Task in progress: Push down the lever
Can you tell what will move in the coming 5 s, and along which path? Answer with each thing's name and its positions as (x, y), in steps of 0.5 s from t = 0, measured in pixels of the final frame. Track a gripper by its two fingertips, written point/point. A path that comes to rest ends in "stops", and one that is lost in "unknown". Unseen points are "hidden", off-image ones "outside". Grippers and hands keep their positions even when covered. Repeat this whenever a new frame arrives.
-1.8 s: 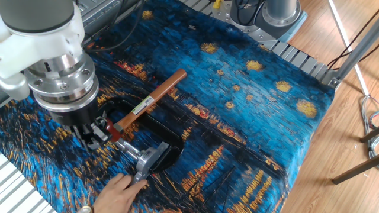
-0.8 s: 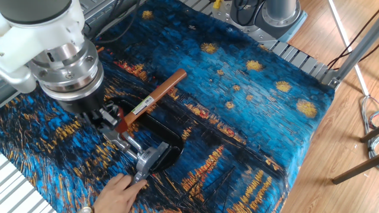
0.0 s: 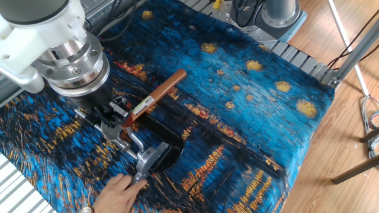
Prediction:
metal lever with red handle: (130, 126) (131, 124) (133, 122) (135, 120) (137, 118) (140, 116) (145, 114) (148, 113) (150, 112) (152, 112) (153, 112)
black robot gripper: (123, 121)/(113, 126) (125, 118)/(115, 123) (128, 113)/(119, 119) (132, 111)/(123, 116) (136, 109)/(127, 114) (142, 106)/(133, 111) (151, 104)/(143, 109) (157, 102)/(150, 107) (162, 98)/(156, 104) (165, 95)/(160, 101) (169, 93)/(164, 99)

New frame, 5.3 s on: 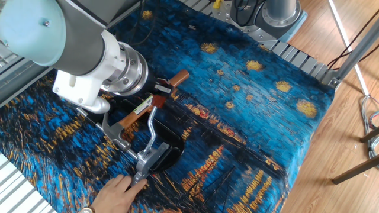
black robot gripper: (171, 91)/(166, 97) (168, 91)/(164, 97) (166, 91)/(162, 96) (170, 91)/(165, 97) (173, 94)/(168, 99) (177, 97)/(171, 102) (179, 97)/(173, 102) (179, 94)/(174, 100) stops

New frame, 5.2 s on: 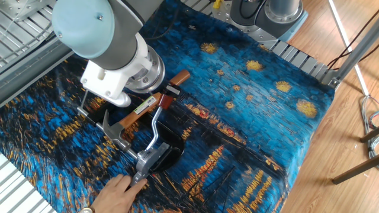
metal lever with red handle: (159, 114) (161, 115) (161, 117) (163, 120) stops
black robot gripper: (179, 92)/(174, 98) (181, 96)/(175, 101) (181, 101)/(175, 107) (182, 108)/(176, 113) (183, 111)/(177, 116) (185, 111)/(180, 115) (181, 116)/(174, 120) (176, 121)/(169, 125) (160, 126)/(152, 130) (144, 125)/(136, 128) (132, 120)/(124, 124)

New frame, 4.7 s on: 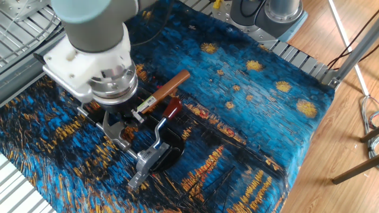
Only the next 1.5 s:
black robot gripper: (141, 124)/(133, 127) (127, 118)/(118, 122) (112, 112)/(103, 117) (101, 108)/(92, 112)

